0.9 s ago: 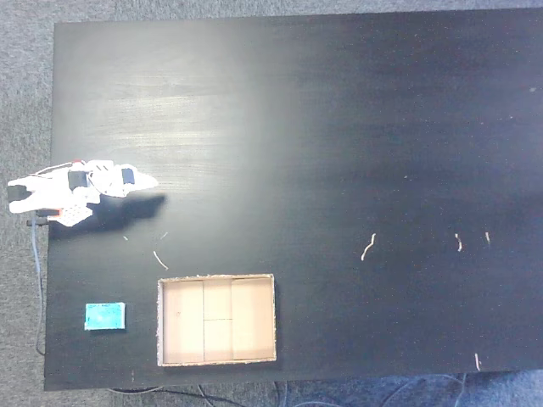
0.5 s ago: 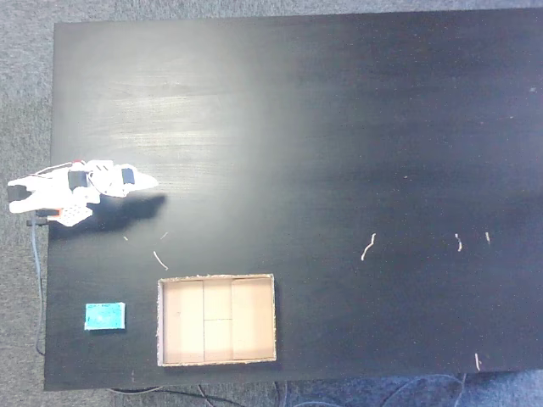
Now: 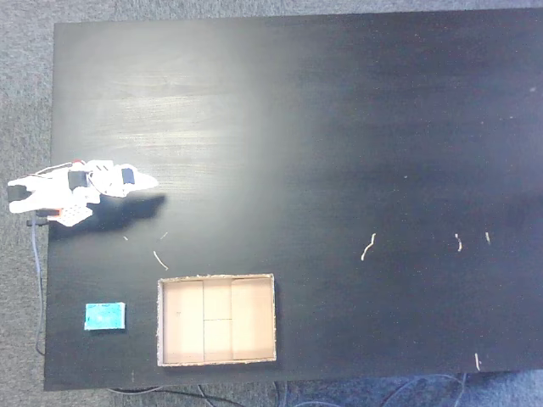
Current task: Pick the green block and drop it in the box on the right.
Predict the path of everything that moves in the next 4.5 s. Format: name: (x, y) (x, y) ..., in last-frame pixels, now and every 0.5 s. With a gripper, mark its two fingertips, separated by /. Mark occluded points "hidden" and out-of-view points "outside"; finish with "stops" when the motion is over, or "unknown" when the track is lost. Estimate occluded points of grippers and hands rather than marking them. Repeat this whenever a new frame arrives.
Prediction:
blue-green block: (105, 316) (105, 316) (105, 316) (106, 314) (120, 310) (177, 332) (227, 335) stops
gripper: (159, 177)/(159, 177) (118, 259)/(107, 266) (102, 293)/(60, 299) (113, 293)/(85, 300) (123, 292)/(107, 298) (189, 321)/(176, 332) (206, 306)/(176, 337) (166, 170)/(166, 171) (160, 178)/(160, 179) (160, 178)/(160, 179)

